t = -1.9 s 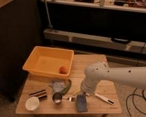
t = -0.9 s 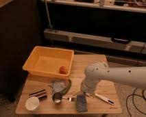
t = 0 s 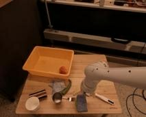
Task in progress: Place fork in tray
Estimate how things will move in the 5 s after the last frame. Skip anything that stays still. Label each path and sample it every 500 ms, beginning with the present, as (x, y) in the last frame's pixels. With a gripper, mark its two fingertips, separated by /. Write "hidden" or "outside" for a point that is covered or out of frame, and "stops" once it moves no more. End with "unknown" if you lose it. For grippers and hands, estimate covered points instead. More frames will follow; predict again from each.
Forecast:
robot's right gripper: (75, 93)/(92, 94) (75, 93)/(92, 94) (75, 93)/(92, 93) (64, 90)/(79, 84) (62, 90)/(76, 82) (61, 98)/(72, 85) (62, 101)/(71, 87) (64, 104)/(70, 89) (67, 105)/(72, 89) stops

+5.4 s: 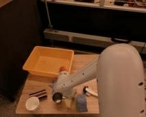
metal fork: (65, 98) (65, 98) (65, 96) (64, 93) (65, 90) (69, 88) (75, 85) (79, 79) (79, 71) (76, 65) (66, 63)
metal cup: (57, 98) (57, 98) (57, 99) (57, 101) stops
gray cloth: (58, 88) (58, 88) (58, 88) (58, 87) (59, 86) (61, 86) stops
robot's right gripper: (68, 105)/(73, 89) (71, 103)/(74, 93) (72, 98)/(73, 96) (72, 94)/(72, 93) (72, 89)/(73, 88) (76, 83)/(76, 82) (81, 79)/(81, 79) (88, 73)/(89, 72) (88, 67)/(89, 67) (85, 60)/(85, 60) (74, 59)/(75, 59)

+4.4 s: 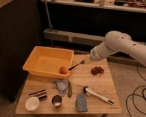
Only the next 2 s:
metal fork: (77, 65) (68, 64) (62, 63) (59, 63) (55, 63)
robot's right gripper: (85, 61)/(86, 61) (76, 59)/(77, 59) (68, 58)/(69, 58) (59, 58)/(64, 57) (54, 59)/(66, 56)

